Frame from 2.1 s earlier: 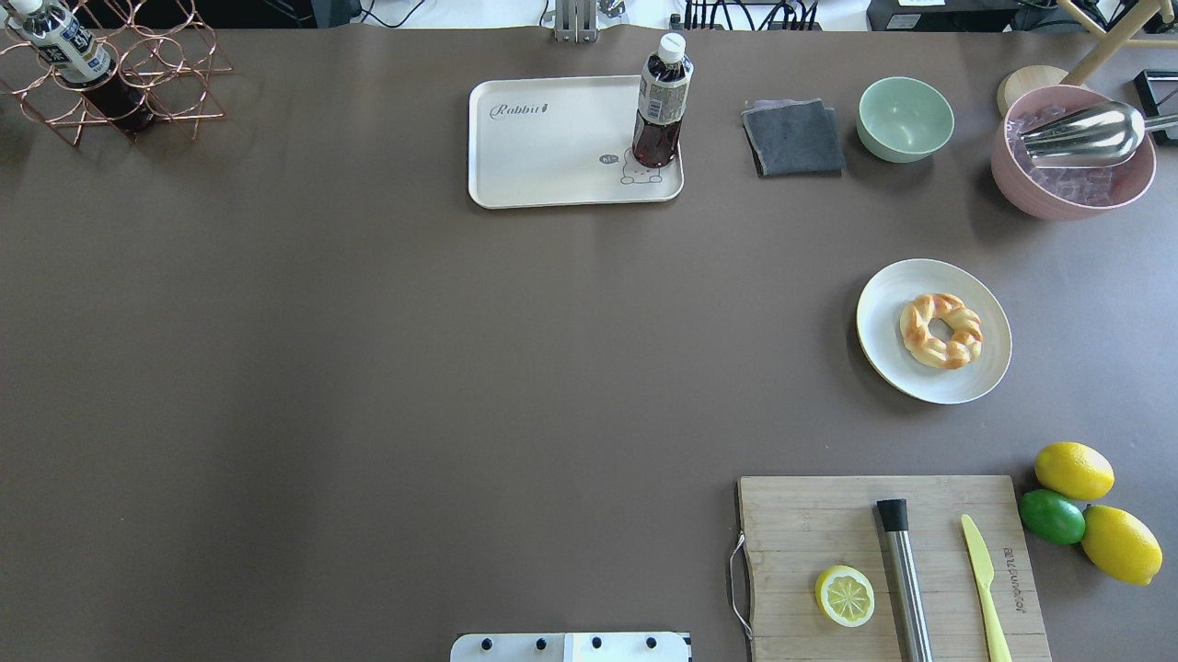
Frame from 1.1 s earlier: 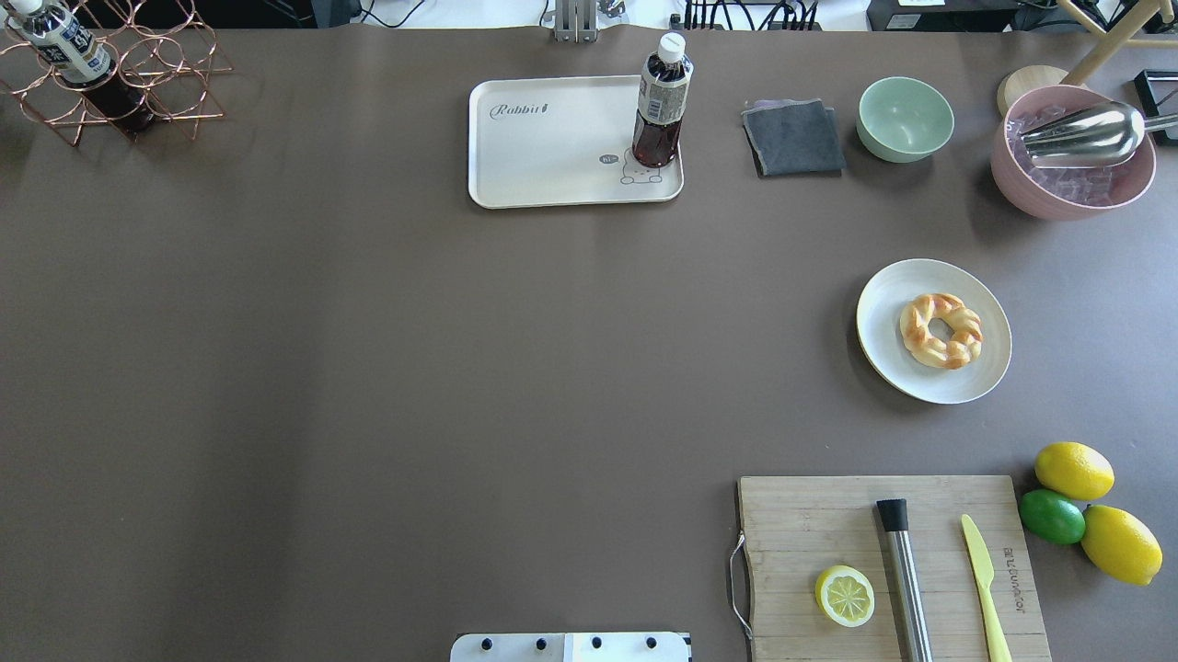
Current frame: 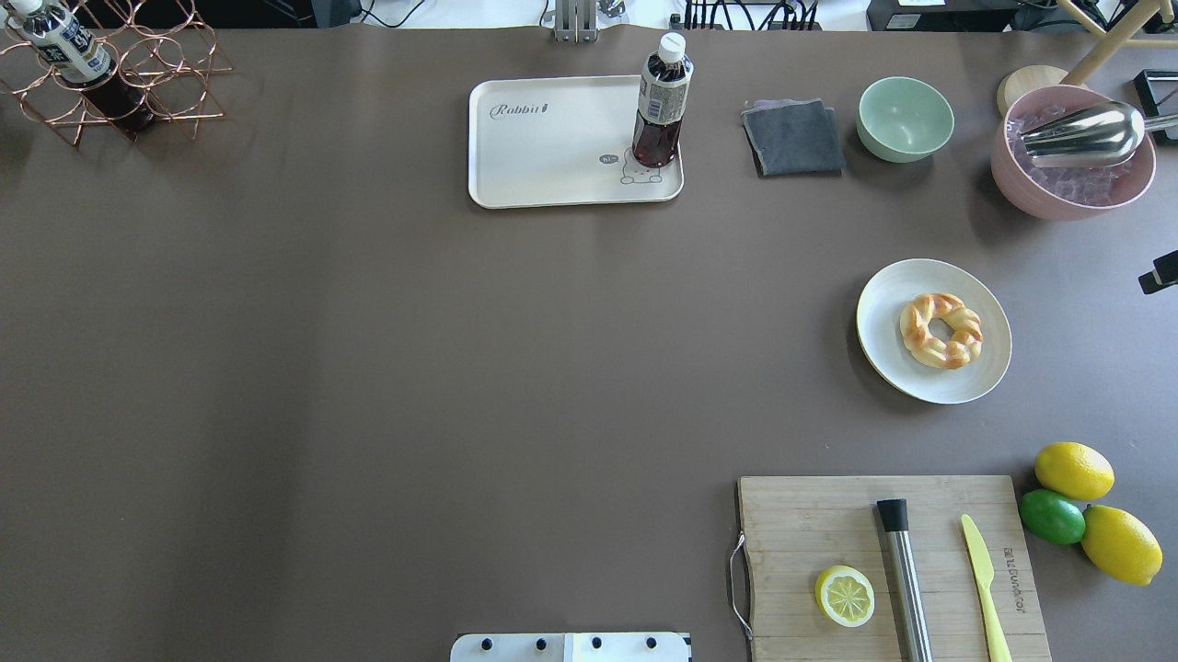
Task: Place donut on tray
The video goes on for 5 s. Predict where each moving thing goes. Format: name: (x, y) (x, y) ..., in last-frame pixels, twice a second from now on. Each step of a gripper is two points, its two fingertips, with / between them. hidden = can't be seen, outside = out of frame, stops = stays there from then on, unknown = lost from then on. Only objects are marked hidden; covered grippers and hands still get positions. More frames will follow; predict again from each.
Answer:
white round plate: (933, 331) (933, 331) (933, 331) (933, 331) (935, 327) (925, 316) (866, 287) (838, 278) (788, 292) (704, 317) (621, 342)
golden twisted donut: (941, 331) (941, 331) (941, 331) (941, 331) (942, 327) (933, 316) (876, 288) (849, 280) (800, 293) (718, 318) (636, 343)
robot's left gripper: outside outside outside outside outside outside outside (69, 282)/(132, 270) (315, 322)/(383, 299) (425, 347)/(494, 320) (452, 348)/(515, 322)
robot's right gripper: (1148, 285)/outside (1062, 294)/(1123, 290) (1009, 311)/(1059, 310) (992, 320)/(1037, 320) (1000, 322)/(1012, 322) (988, 310)/(990, 310) (943, 281)/(946, 282) (875, 288)/(877, 289) (769, 294)/(772, 295) (723, 323)/(726, 324) (686, 360)/(689, 361)

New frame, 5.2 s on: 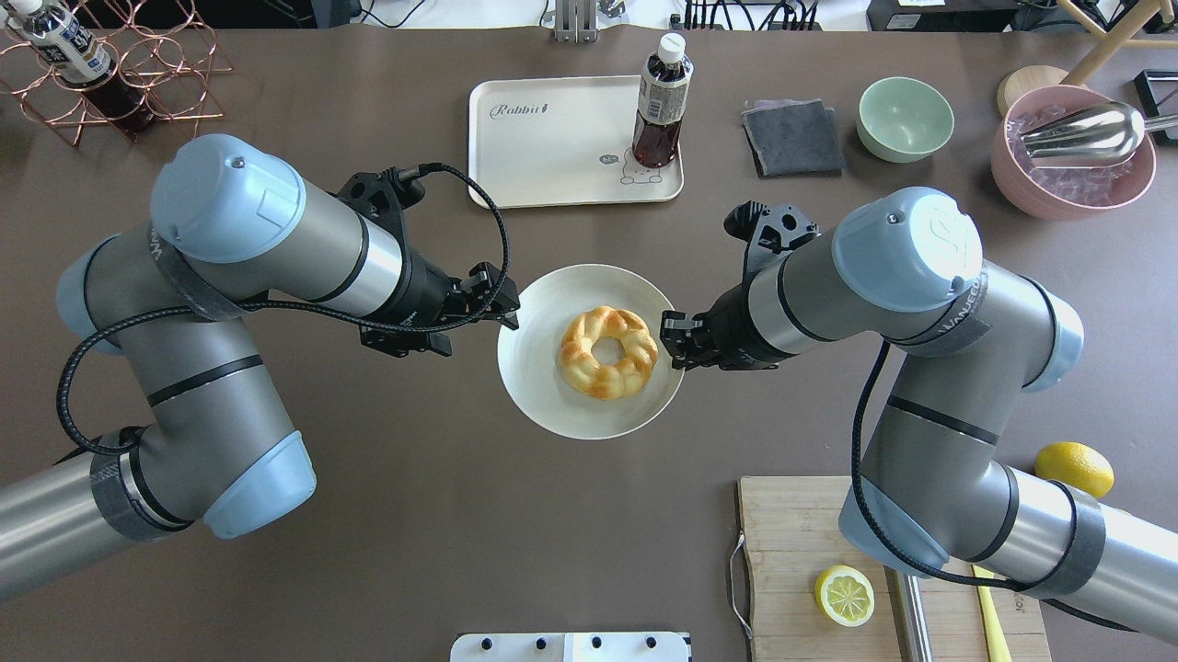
white round plate: (591, 351) (575, 349) (576, 348) (578, 345) (574, 343) (565, 298) (562, 209) (545, 145) (545, 138) stops
golden twisted donut: (607, 351) (593, 349) (592, 347) (601, 342) (618, 336) (608, 290) (599, 195) (574, 130) (573, 120) (571, 111) (570, 110)
robot's left gripper: (457, 351)/(517, 326) (470, 369)/(525, 347) (499, 370)/(512, 365) (504, 368)/(509, 367) (500, 364)/(504, 362) (489, 323)/(494, 321) (499, 235)/(502, 232) (489, 168)/(492, 165) (501, 169)/(503, 165) (512, 182)/(514, 178) (513, 185)/(517, 180)
robot's right gripper: (675, 363)/(678, 364) (661, 359)/(664, 360) (664, 356)/(667, 357) (667, 353)/(671, 354) (657, 330)/(695, 340) (692, 292)/(763, 317) (774, 301)/(845, 323) (880, 294)/(952, 309) (908, 292)/(980, 306) (926, 292)/(998, 306) (927, 292)/(1000, 306)

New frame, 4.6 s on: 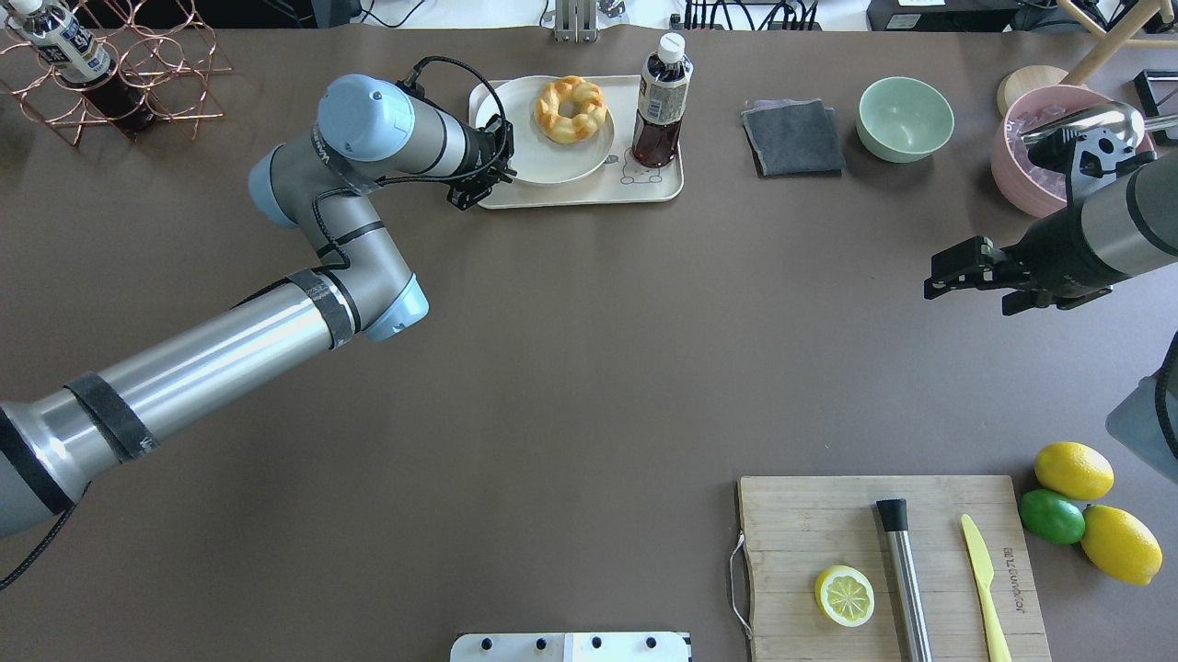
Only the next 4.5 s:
robot's left gripper: (513, 183)/(515, 180) (514, 187)/(517, 181) (497, 178)/(517, 145) (405, 200)/(434, 171) (137, 250)/(177, 243) outside outside outside outside outside
robot's right gripper: (927, 293)/(1000, 307) (930, 291)/(1002, 305) (946, 284)/(1020, 298) (1022, 280)/(1095, 285) (1137, 266)/outside outside outside outside outside outside

